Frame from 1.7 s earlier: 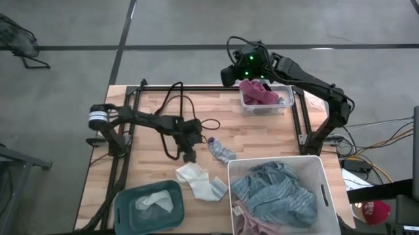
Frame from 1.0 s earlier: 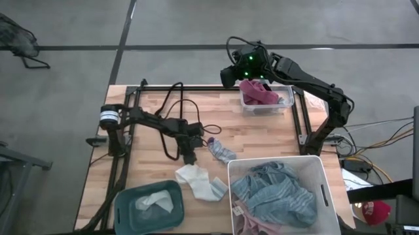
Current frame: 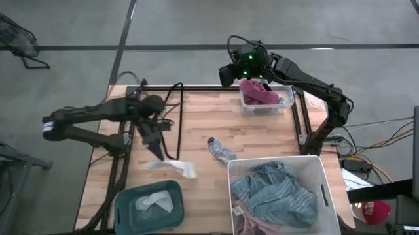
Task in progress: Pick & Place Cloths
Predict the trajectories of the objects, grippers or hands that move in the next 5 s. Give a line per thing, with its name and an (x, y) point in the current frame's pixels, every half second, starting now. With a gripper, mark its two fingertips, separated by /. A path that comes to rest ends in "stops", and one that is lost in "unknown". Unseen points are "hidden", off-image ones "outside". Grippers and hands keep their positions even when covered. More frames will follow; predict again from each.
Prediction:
white striped sock: (174, 168) (135, 173) (143, 184) (150, 198) (149, 203) stops
robot's left gripper: (163, 160)/(163, 160) (132, 165)/(132, 165) (139, 187)/(140, 187) (133, 202)/(133, 202) (140, 199)/(142, 200) (173, 172)/(175, 170) (200, 128)/(201, 129) (217, 131)/(218, 135) (219, 143)/(219, 148) (216, 147)/(216, 150) (213, 145)/(213, 145)
robot's right gripper: (220, 70)/(221, 69) (213, 70)/(216, 69) (213, 71)/(215, 70) (213, 70)/(215, 70) (213, 71)/(215, 70) (212, 72)/(214, 71) (212, 73)/(213, 73) (216, 70)/(217, 69) (217, 72)/(219, 71) stops

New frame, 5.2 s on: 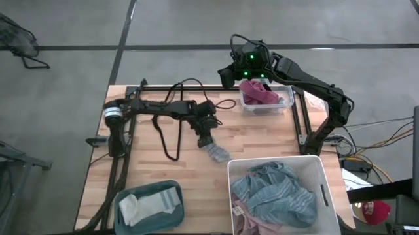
gray sock with purple toe: (215, 149) (179, 152) (135, 195) (156, 209) stops
robot's left gripper: (212, 142)/(212, 142) (179, 145)/(179, 145) (139, 187)/(139, 187) (146, 202)/(147, 204) (174, 173)/(175, 173) (197, 123)/(197, 123) (184, 114)/(184, 114) (176, 113)/(176, 114) stops
robot's right gripper: (218, 72)/(218, 72) (217, 73)/(217, 73) (215, 72)/(215, 72) (215, 72)/(215, 71) (216, 72)/(216, 72) (205, 93)/(205, 93) (220, 92)/(220, 92) (237, 101)/(237, 101) (256, 112)/(256, 112) (267, 117)/(268, 117) (267, 122)/(267, 122)

